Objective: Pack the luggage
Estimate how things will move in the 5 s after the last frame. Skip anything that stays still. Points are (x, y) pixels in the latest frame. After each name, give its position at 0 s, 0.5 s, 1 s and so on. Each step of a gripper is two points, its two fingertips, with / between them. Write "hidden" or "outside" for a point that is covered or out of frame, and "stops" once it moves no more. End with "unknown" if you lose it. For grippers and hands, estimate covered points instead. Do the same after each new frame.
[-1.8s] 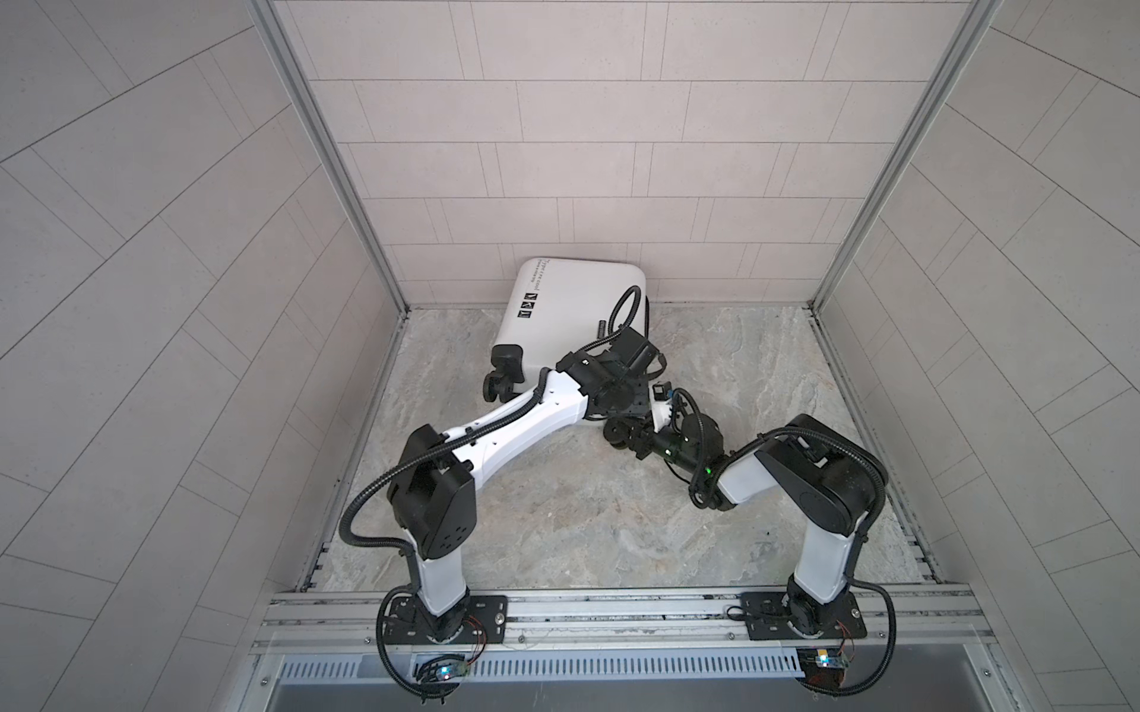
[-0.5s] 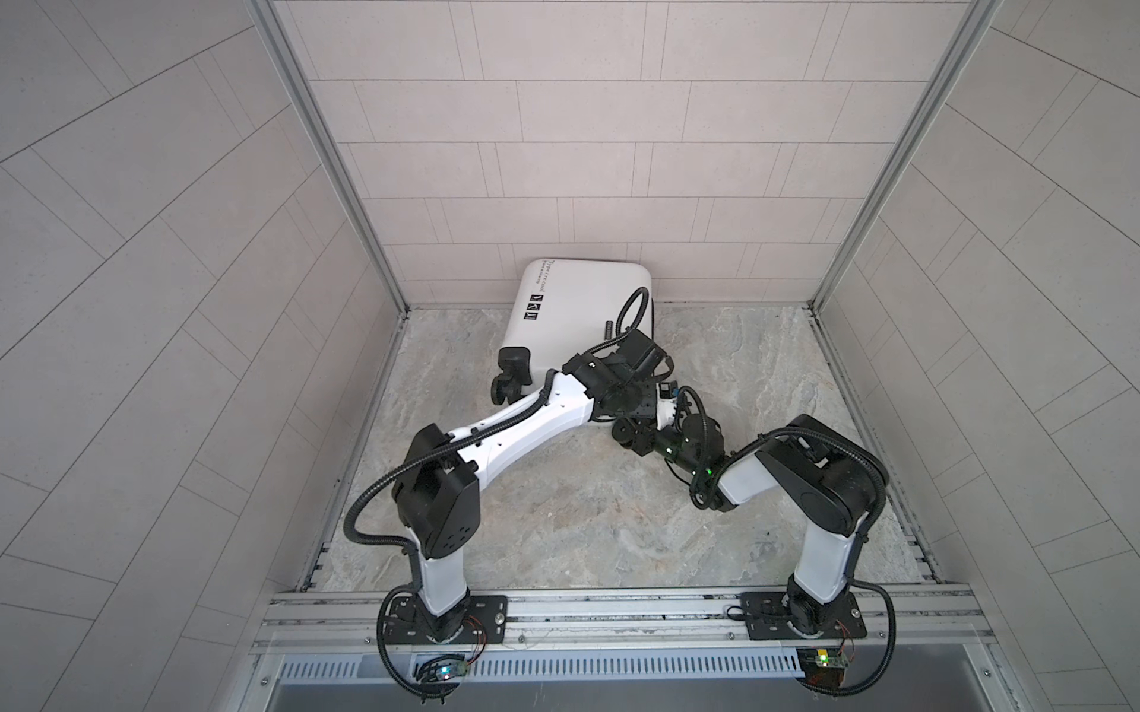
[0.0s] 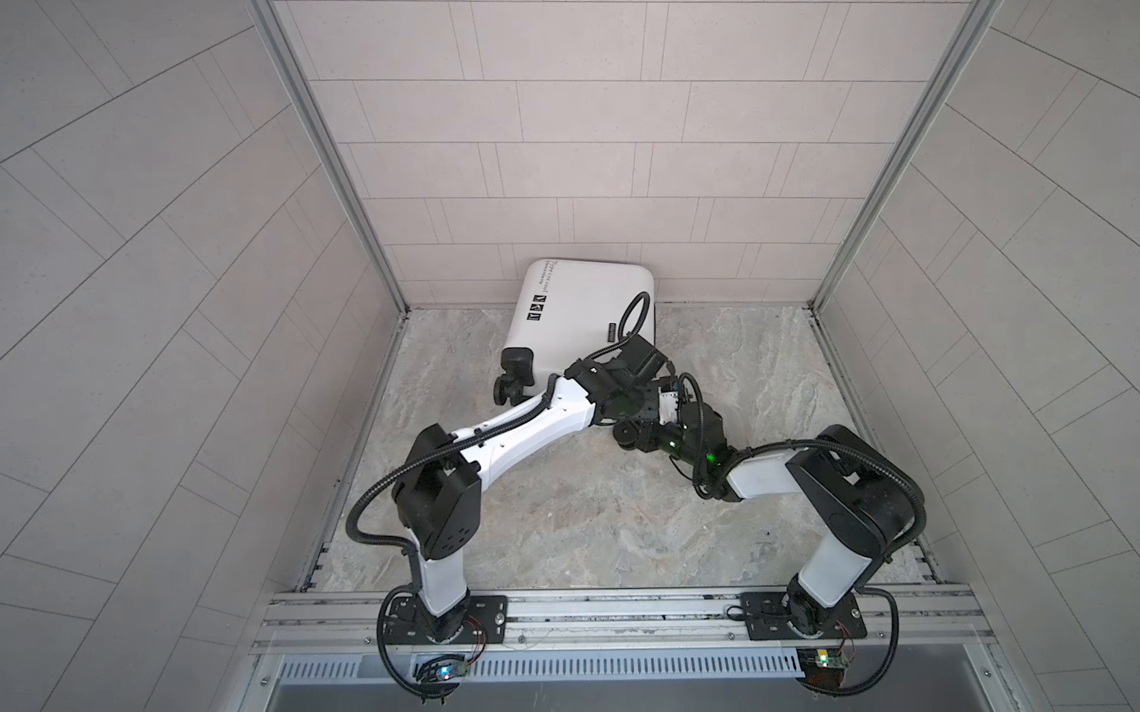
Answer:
left gripper: (647, 417)/(631, 422) (648, 420)/(632, 425) (649, 422)/(633, 427) (650, 424)/(634, 430) (649, 426)/(633, 431) (646, 430)/(629, 436) (640, 435)/(624, 443) (636, 441)/(620, 450) (632, 447)/(616, 458) stops
right gripper: (636, 431)/(634, 438) (641, 431)/(639, 438) (645, 430)/(644, 438) (654, 426)/(652, 433) (657, 422)/(655, 429) (657, 415)/(655, 421) (654, 410)/(652, 416) (656, 406)/(654, 412) (657, 402)/(655, 408) stops

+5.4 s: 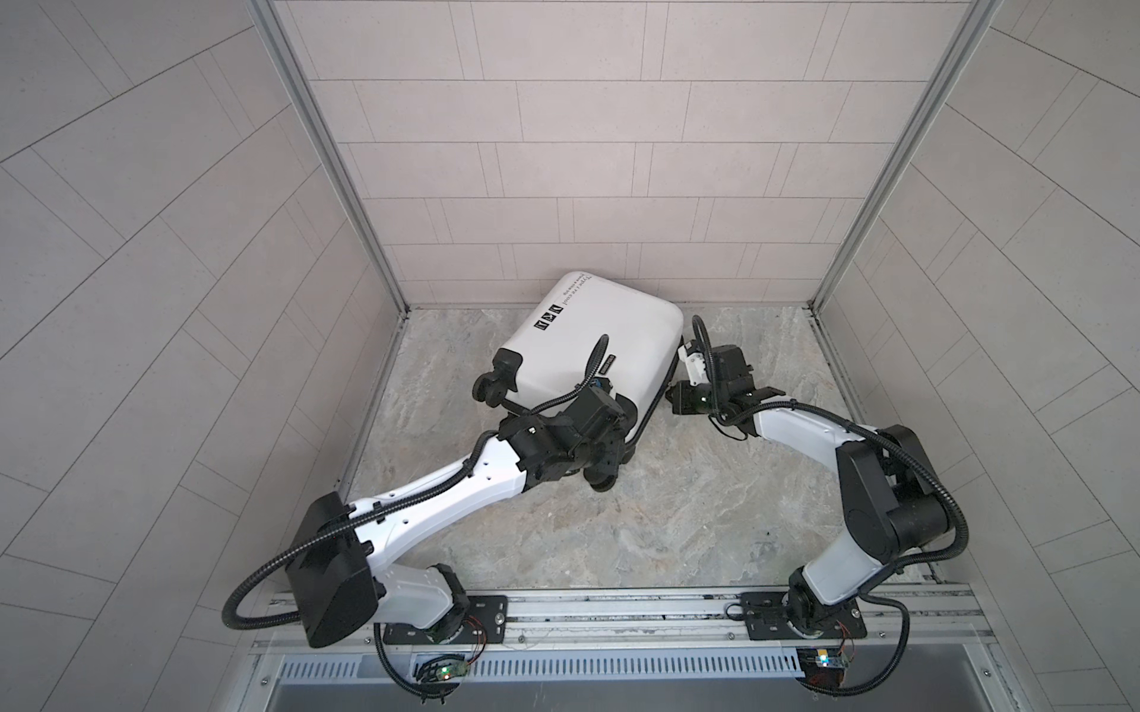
white hard-shell suitcase: (586, 365) (586, 366) (586, 368) (589, 370) (589, 375) (587, 383) (581, 392) (581, 392) (571, 394) (560, 397) (550, 399)
left gripper: (625, 456)/(609, 466) (624, 458)/(606, 469) (623, 461)/(606, 471) (623, 462)/(606, 473) (619, 468)/(602, 480) (612, 477)/(594, 490) (597, 486)/(581, 502) (597, 486)/(581, 502) (590, 487)/(574, 503) (582, 488)/(566, 504) (570, 483)/(558, 499)
right gripper: (666, 390)/(664, 395) (672, 382)/(671, 387) (678, 372)/(676, 377) (684, 366)/(683, 372) (688, 369)/(688, 374) (690, 375)/(690, 381) (686, 383)/(686, 388) (686, 375)/(686, 381) (707, 368)/(706, 379) (734, 361)/(730, 379) (758, 361)/(752, 385)

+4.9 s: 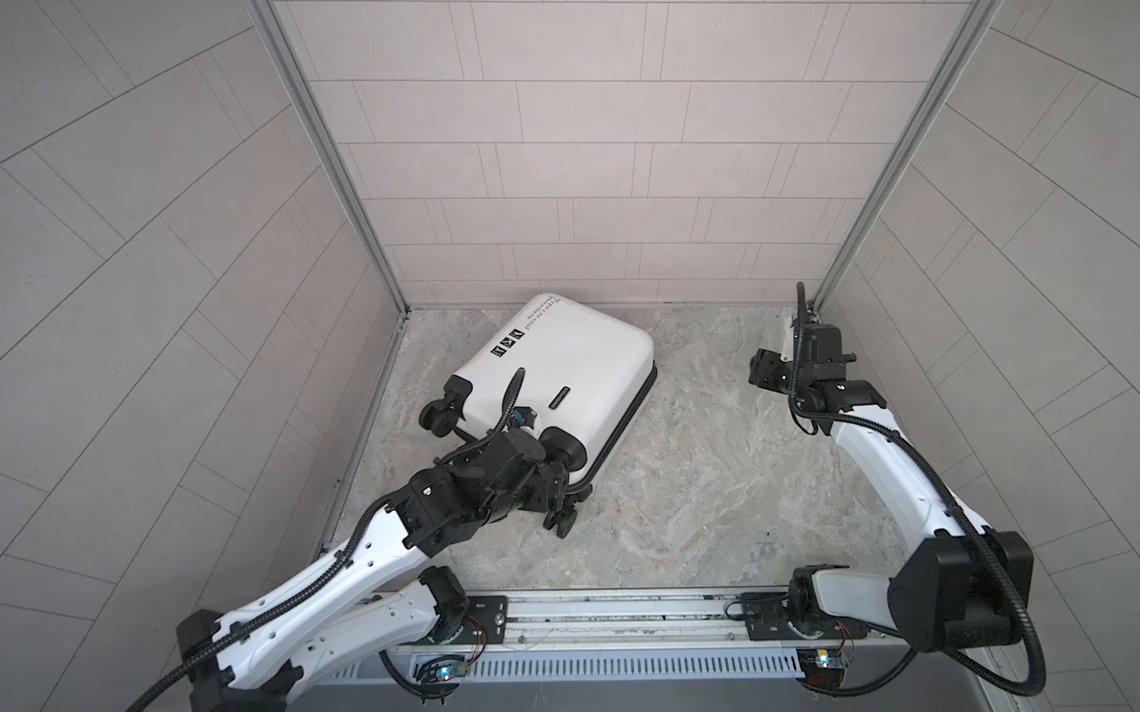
white hard-shell suitcase: (550, 399) (550, 399) (550, 399) (554, 393) (554, 392) (557, 387) (558, 391) (568, 396) (593, 390) (608, 384) (613, 384)
left gripper: (575, 490)/(559, 506) (549, 457)/(552, 475) (509, 456)/(520, 477) (511, 443)/(527, 465) (508, 434)/(524, 457) (501, 417)/(518, 440) (507, 392)/(527, 416) (508, 376)/(527, 401) (526, 341)/(543, 366) (544, 351)/(558, 376) (553, 399)/(564, 424)
right gripper: (755, 356)/(750, 379) (769, 381)/(761, 408) (741, 381)/(741, 406) (696, 360)/(704, 381) (652, 318)/(665, 336) (624, 303)/(642, 319) (623, 318)/(643, 335) (638, 351)/(659, 372) (661, 392)/(681, 419) (673, 384)/(693, 412) (675, 341)/(696, 366)

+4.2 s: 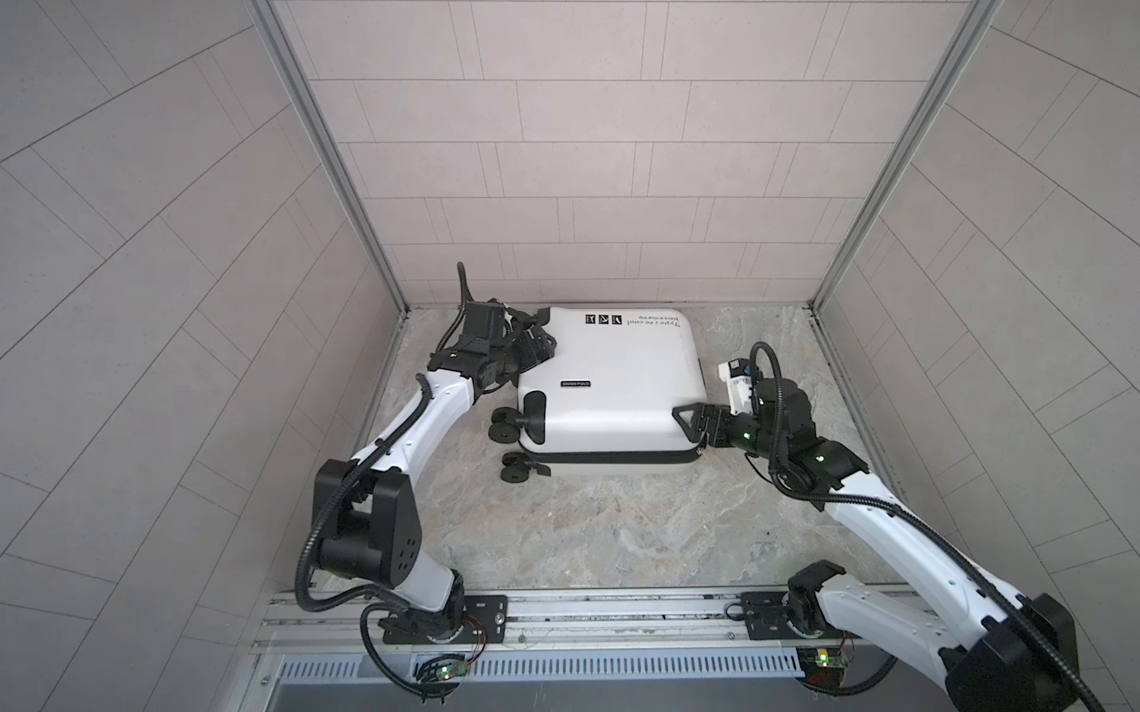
white hard-shell suitcase: (606, 384) (610, 384) (615, 383) (620, 383) (618, 385) (613, 378) (619, 365) (632, 353) (645, 342) stops
left gripper: (538, 322)/(554, 347) (547, 370)/(560, 395) (557, 418)/(567, 443) (566, 466)/(574, 491) (550, 439)/(561, 459) (543, 411)/(556, 433) (545, 387)/(559, 410) (555, 371)/(567, 394) (565, 354)/(575, 377) (579, 388)/(587, 405) (593, 422)/(598, 432)
right gripper: (672, 409)/(691, 440) (674, 367)/(694, 393) (676, 324)/(697, 347) (679, 281)/(700, 301) (661, 294)/(683, 309) (665, 311)/(688, 325) (674, 335)/(695, 352) (681, 369)/(698, 387) (688, 402)/(702, 422) (698, 394)/(712, 414) (708, 386)/(722, 407)

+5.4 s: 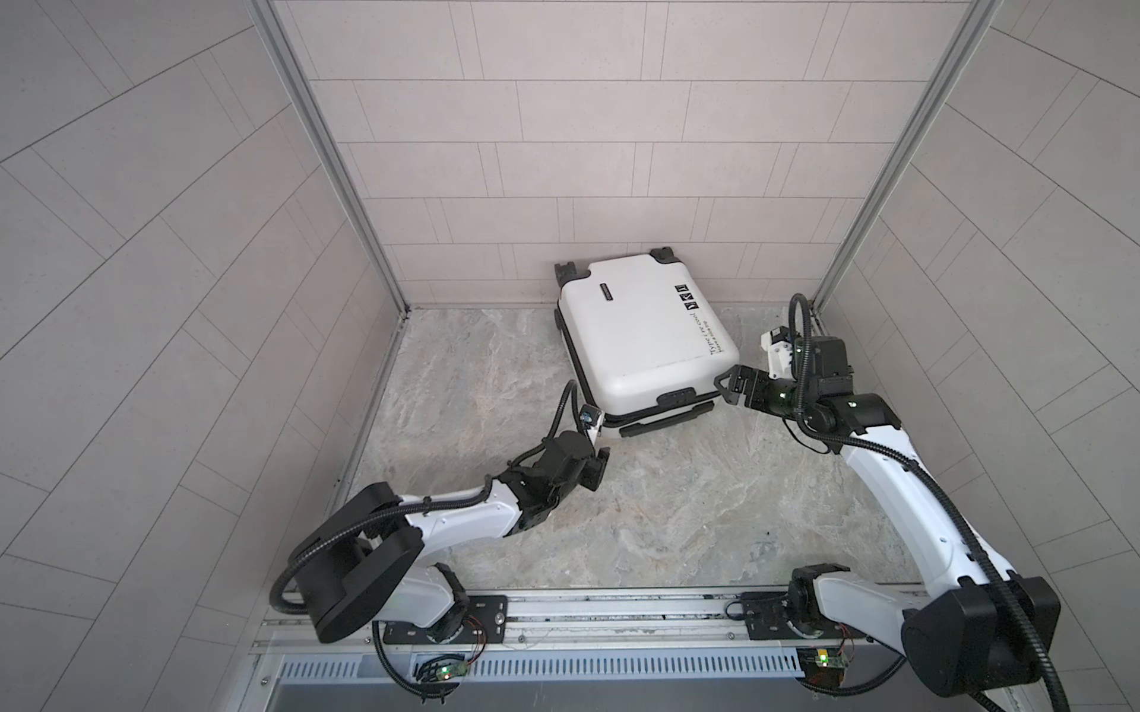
left gripper: (604, 449)/(607, 454) (601, 431)/(606, 435) (599, 425)/(605, 428) (596, 428)/(601, 432) (575, 428)/(580, 431) stops
right gripper: (716, 379)/(730, 401) (717, 379)/(732, 401) (717, 393)/(732, 413) (729, 386)/(744, 405) (727, 352)/(742, 372) (709, 344)/(727, 363) (703, 354)/(720, 376) (698, 381)/(714, 405) (687, 441)/(701, 466) (670, 430)/(683, 455) (664, 427)/(677, 453)

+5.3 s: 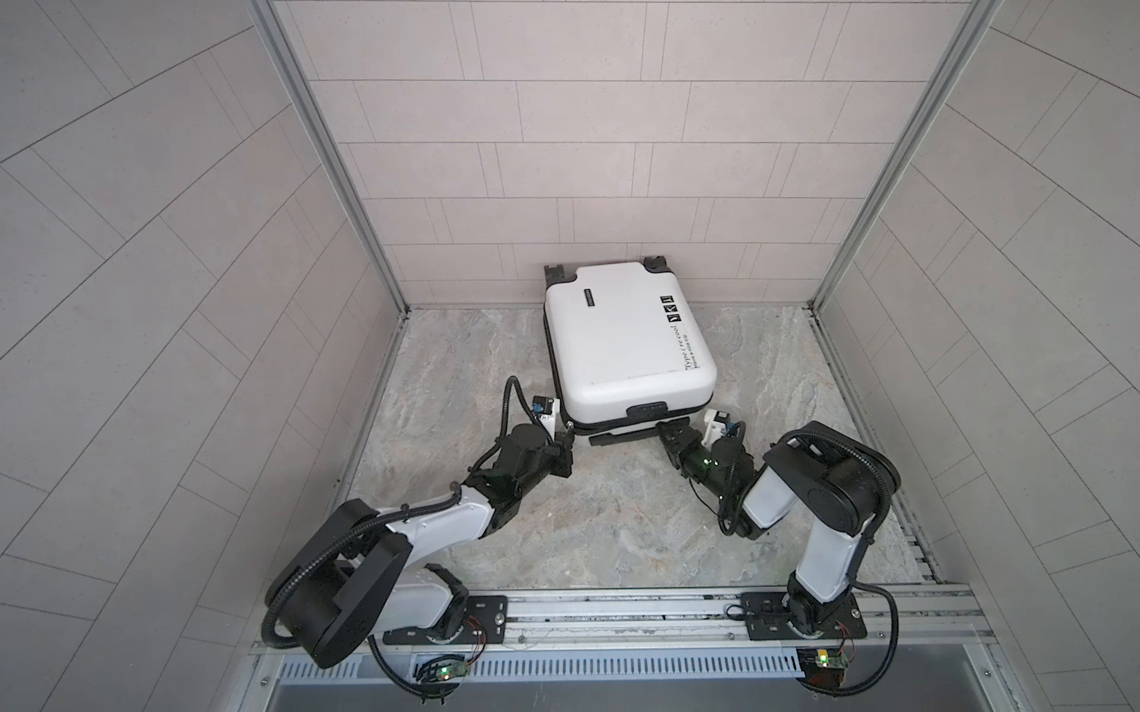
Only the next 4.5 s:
white hard-shell suitcase: (627, 349) (620, 350) (612, 352) (608, 351) (607, 348) (606, 346) (601, 348) (593, 350) stops
left gripper: (570, 431)/(575, 434) (574, 436)/(580, 440) (579, 443)/(586, 446) (585, 443)/(592, 446) (590, 440)/(597, 443) (596, 437)/(603, 440) (586, 442)/(593, 446) (590, 449)/(598, 453) (627, 449)/(632, 454) (600, 430)/(605, 437)
right gripper: (659, 425)/(673, 452) (660, 423)/(673, 450) (661, 421)/(672, 448) (659, 418)/(668, 445) (657, 416)/(663, 443) (654, 413)/(658, 440) (646, 418)/(651, 443) (648, 412)/(650, 439) (639, 425)/(646, 450) (636, 426)/(645, 452)

